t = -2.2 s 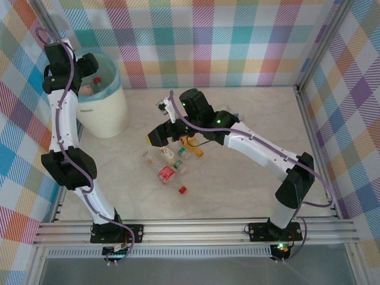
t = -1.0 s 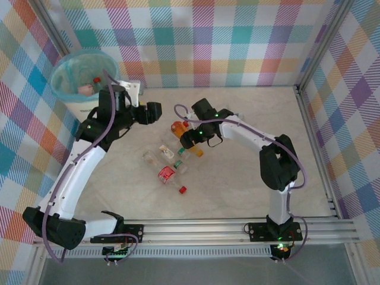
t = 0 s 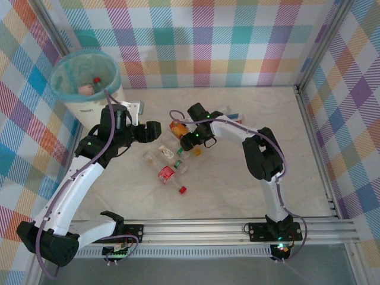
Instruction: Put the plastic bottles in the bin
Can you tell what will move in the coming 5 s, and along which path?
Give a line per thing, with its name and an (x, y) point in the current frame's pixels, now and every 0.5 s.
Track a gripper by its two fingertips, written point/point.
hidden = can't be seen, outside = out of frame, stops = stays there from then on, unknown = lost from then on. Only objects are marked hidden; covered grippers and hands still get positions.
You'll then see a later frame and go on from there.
orange juice bottle: (183, 136) (184, 129) (184, 122) (183, 118) (179, 120) (174, 123) (142, 85) (99, 62) (93, 70) (97, 85) (98, 86)
robot's left gripper: (144, 123)/(159, 126) (143, 123)/(159, 126) (141, 116)/(159, 116) (154, 111)/(170, 107) (162, 109)/(174, 105) (164, 109)/(173, 106) (129, 70)/(142, 67) (74, 43)/(90, 37) (74, 58)/(89, 53) (82, 67)/(102, 61) (80, 57)/(100, 51)
robot's right gripper: (185, 146)/(196, 139) (187, 145)/(195, 140) (190, 141)/(199, 136) (185, 130)/(193, 124) (180, 137)/(186, 131) (177, 139)/(184, 131) (171, 121)/(183, 111) (141, 112)/(154, 105) (124, 128)/(136, 121) (126, 133)/(138, 127) (134, 136)/(147, 126)

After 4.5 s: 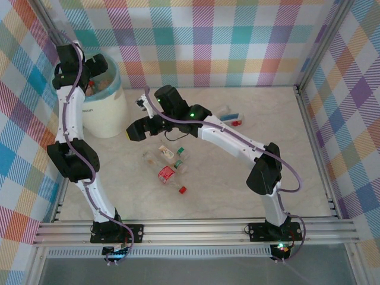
clear bottle with red label: (163, 171) (163, 171) (163, 171) (162, 171) (161, 171) (160, 170) (159, 168) (159, 151) (161, 136) (159, 133) (151, 125)
robot's left gripper: (82, 67)/(102, 61) (80, 57)/(100, 51) (114, 101)/(135, 99) (108, 122)/(129, 119) (105, 123)/(127, 120) (105, 123)/(126, 120) (103, 123)/(125, 119) (109, 113)/(130, 110) (141, 114)/(155, 111) (146, 113)/(156, 111) (138, 107)/(146, 105)
robot's right gripper: (126, 133)/(138, 127) (135, 136)/(147, 126) (153, 176)/(165, 165) (157, 182)/(170, 171) (156, 184)/(167, 173) (155, 182)/(166, 173) (154, 182)/(164, 174) (150, 161)/(159, 152) (159, 144)/(169, 136) (154, 145)/(163, 136) (153, 147)/(166, 133)

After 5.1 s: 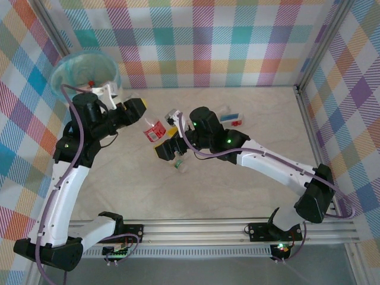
clear bottle with red label: (150, 123) (113, 77) (97, 72) (91, 80) (96, 87) stops
robot's left gripper: (136, 105)/(144, 102) (97, 58)/(110, 55) (50, 41)/(63, 35) (77, 64)/(91, 60) (77, 68)/(95, 62) (77, 71)/(93, 65) (98, 74)/(115, 71) (124, 116)/(140, 117) (121, 125)/(137, 126) stops
robot's right gripper: (154, 146)/(166, 132) (161, 142)/(175, 128) (154, 138)/(166, 123) (154, 142)/(165, 129) (153, 143)/(164, 130) (155, 142)/(167, 129) (170, 143)/(182, 134) (169, 144)/(182, 136) (168, 145)/(181, 136) (167, 143)/(179, 135) (170, 144)/(179, 138)

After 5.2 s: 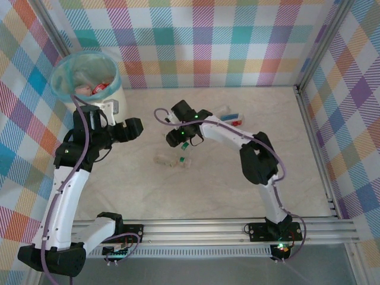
clear bottle with green neck band: (178, 139) (170, 134) (164, 130) (158, 126) (122, 88) (100, 66) (100, 69) (100, 72) (90, 79) hidden (87, 80)
robot's left gripper: (124, 125)/(141, 123) (144, 123)/(158, 118) (156, 124)/(166, 121) (147, 112)/(156, 108) (99, 65)/(114, 61) (74, 57)/(88, 52) (80, 61)/(92, 56) (87, 66)/(103, 59) (88, 66)/(104, 59) (83, 62)/(100, 55) (113, 103)/(131, 100)
robot's right gripper: (171, 139)/(181, 133) (166, 133)/(175, 127) (162, 134)/(169, 128) (159, 132)/(170, 124) (158, 125)/(170, 117) (158, 129)/(169, 122) (159, 131)/(171, 124) (161, 135)/(173, 129) (161, 135)/(173, 129) (168, 144)/(180, 134) (168, 163)/(178, 150)

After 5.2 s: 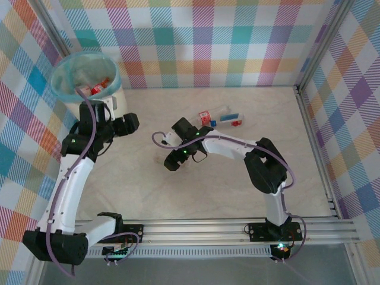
clear bottle with beige label: (171, 160) (171, 160) (169, 156) (167, 150) (165, 143) (163, 138) (152, 125) (115, 75) (85, 77) (90, 81) (95, 85)
robot's left gripper: (117, 121)/(135, 119) (114, 133)/(132, 130) (115, 136)/(133, 133) (128, 130)/(144, 124) (149, 126)/(162, 122) (152, 126)/(161, 123) (145, 122)/(154, 119) (88, 61)/(103, 57) (64, 62)/(77, 58) (69, 63)/(90, 55) (75, 63)/(92, 56)
robot's right gripper: (167, 164)/(177, 151) (167, 167)/(175, 153) (169, 165)/(175, 155) (165, 152)/(172, 142) (161, 138)/(169, 130) (162, 140)/(169, 131) (160, 144)/(172, 129) (158, 138)/(170, 123) (156, 139)/(167, 123) (156, 140)/(167, 125) (157, 142)/(168, 127)

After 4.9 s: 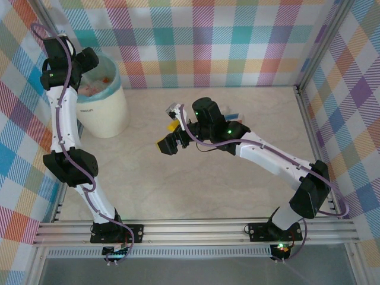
clear bottle with blue cap: (229, 120) hidden (229, 120) (229, 120) (229, 120) (232, 124) (234, 129) (220, 128) (205, 131) (201, 130) (201, 128)
clear bottle with red label: (208, 116) hidden (208, 116) (208, 116) (206, 115) (208, 117) (211, 123) stops
robot's left gripper: (73, 63)/(91, 55) (96, 67)/(111, 61) (141, 73)/(159, 75) (167, 106)/(184, 112) (161, 109)/(178, 115) (160, 111)/(177, 116) (163, 110)/(181, 116) (181, 99)/(199, 105) (189, 109)/(203, 113) (192, 116)/(204, 119) (193, 118)/(204, 121)
robot's right gripper: (156, 142)/(167, 127) (173, 125)/(190, 115) (216, 108)/(234, 111) (227, 114)/(242, 125) (228, 112)/(242, 124) (231, 117)/(242, 126) (231, 124)/(238, 130) (215, 118)/(223, 119) (196, 126)/(204, 119) (192, 128)/(199, 119) (191, 125)/(199, 116)

